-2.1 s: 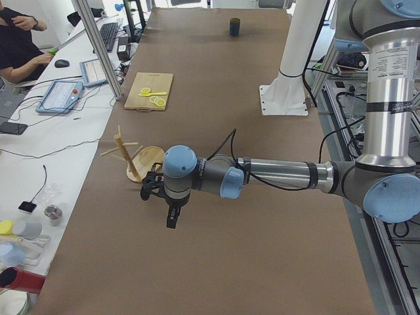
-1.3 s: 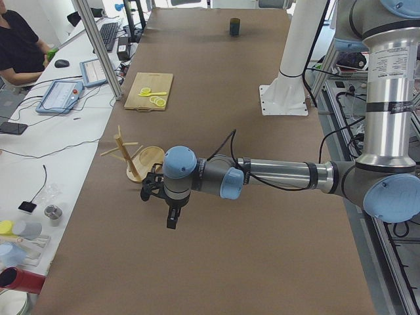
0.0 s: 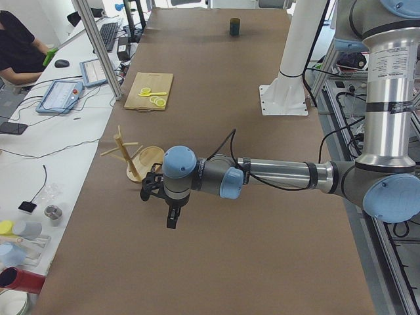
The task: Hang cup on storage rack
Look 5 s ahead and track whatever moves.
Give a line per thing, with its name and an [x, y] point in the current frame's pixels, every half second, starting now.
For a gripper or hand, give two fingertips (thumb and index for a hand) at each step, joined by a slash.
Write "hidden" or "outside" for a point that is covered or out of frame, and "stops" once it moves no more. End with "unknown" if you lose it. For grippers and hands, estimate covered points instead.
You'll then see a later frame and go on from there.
robot's left gripper: [173, 223]/[179, 200] [172, 223]/[178, 200] [173, 224]/[179, 200] [173, 223]/[179, 200] [173, 220]/[179, 197] [172, 216]/[179, 193] [174, 211]/[182, 189] stops
robot's right gripper: [207, 6]/[210, 1] [206, 6]/[209, 1] [206, 6]/[209, 2] [209, 7]/[213, 3] [219, 8]/[225, 4] [227, 6]/[236, 3] [232, 6]/[242, 4] [234, 8]/[243, 6] [234, 10]/[243, 8] [232, 15]/[241, 12] [232, 19]/[241, 16]

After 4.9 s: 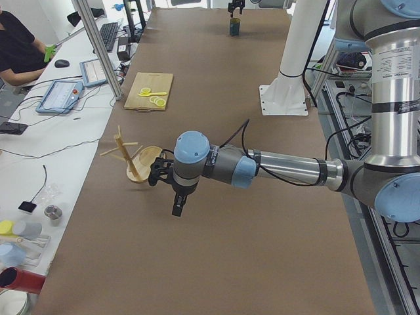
dark teal mug with yellow interior: [234, 27] [234, 27] [234, 27] [233, 26] [230, 24] [224, 21] [205, 17] [189, 22] [182, 33] [188, 55] [195, 76]
robot's left gripper: [177, 212]/[184, 189] [177, 212]/[184, 189] [178, 212]/[184, 190] [178, 213]/[184, 190] [178, 215]/[185, 192] [179, 218]/[185, 195] [178, 219]/[184, 196] [176, 221]/[182, 197] [174, 220]/[180, 197] [174, 221]/[180, 198] [175, 225]/[181, 201]
robot's right gripper: [232, 19]/[240, 16] [234, 22]/[242, 19] [235, 23]/[243, 21] [236, 25]/[242, 23] [238, 25]/[238, 25] [229, 20]/[230, 20] [209, 15]/[209, 15] [186, 13]/[186, 13] [185, 32]/[186, 32] [195, 58]/[195, 58] [198, 76]/[198, 75]

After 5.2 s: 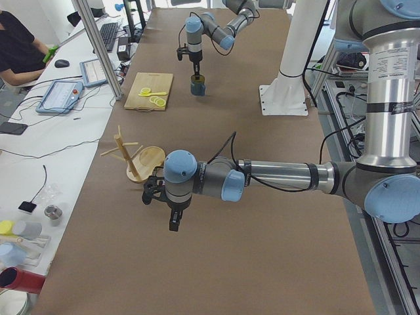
robot's left gripper: [176, 226]/[181, 202] [175, 229]/[181, 206] [175, 230]/[181, 206] [172, 223]/[178, 200] [176, 178]/[184, 157] [177, 134]/[192, 120] [171, 119]/[185, 109] [177, 112]/[191, 105] [186, 104]/[199, 98] [192, 102]/[205, 95] [197, 99]/[209, 93]
robot's right gripper: [197, 80]/[197, 79] [198, 84]/[198, 83] [198, 87]/[198, 85] [196, 86]/[197, 80] [184, 69]/[186, 63] [176, 53]/[178, 48] [176, 47]/[177, 42] [177, 44]/[178, 38] [177, 36]/[180, 30] [181, 30]/[183, 24] [185, 27]/[187, 21]

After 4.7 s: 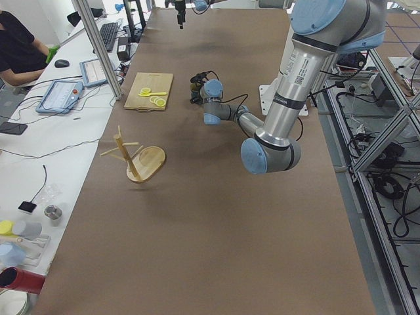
dark teal mug with yellow interior: [198, 93] [198, 93] [198, 93] [198, 92] [197, 91] [188, 81] [179, 73] [165, 78] [156, 85] [155, 92] [151, 94]
robot's left gripper: [194, 101]/[207, 94] [196, 98]/[208, 92] [196, 99]/[207, 94] [199, 96]/[206, 92] [201, 93]/[204, 91] [196, 82]/[199, 80] [184, 75]/[185, 72] [169, 81]/[169, 78] [165, 89]/[164, 85] [165, 95]/[164, 93] [161, 97]/[160, 95]
robot's right gripper: [182, 30]/[184, 24] [185, 26]/[187, 19] [189, 21]/[190, 15] [190, 20]/[192, 14] [190, 19]/[192, 13] [191, 16]/[193, 11] [197, 13]/[199, 8] [200, 7]/[202, 3] stops

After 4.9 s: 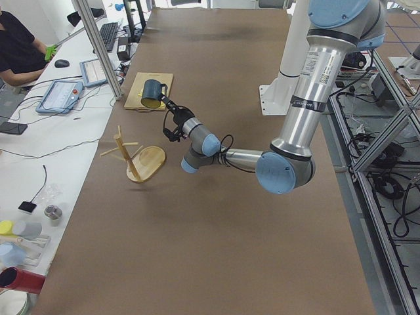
dark teal mug with yellow interior: [152, 94] [145, 98] [138, 102] [132, 106] [126, 111] [122, 116] [122, 120] [123, 125] [123, 128] [123, 130] [122, 132]
human hand on the left: [43, 69]/[47, 66] [44, 67]/[48, 63] [44, 64]/[49, 60] [44, 62]/[49, 58] [43, 60]/[48, 57] stops
robot's left gripper: [162, 97]/[160, 95] [154, 100]/[152, 98] [148, 105]/[147, 103] [143, 108]/[141, 106] [136, 112]/[134, 110] [133, 117]/[131, 116] [132, 121]/[130, 119] [133, 125]/[131, 123] [135, 128]/[132, 127] stops

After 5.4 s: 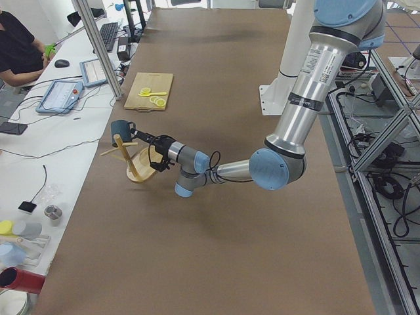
robot's left gripper: [138, 132]/[132, 130] [145, 135]/[135, 131] [155, 131]/[146, 127] [164, 114]/[156, 109] [164, 93]/[162, 79] [156, 109]/[162, 85] [136, 151]/[139, 127] [132, 197]/[136, 180] [161, 233]/[168, 213] [192, 230]/[194, 206] [196, 222]/[197, 198]

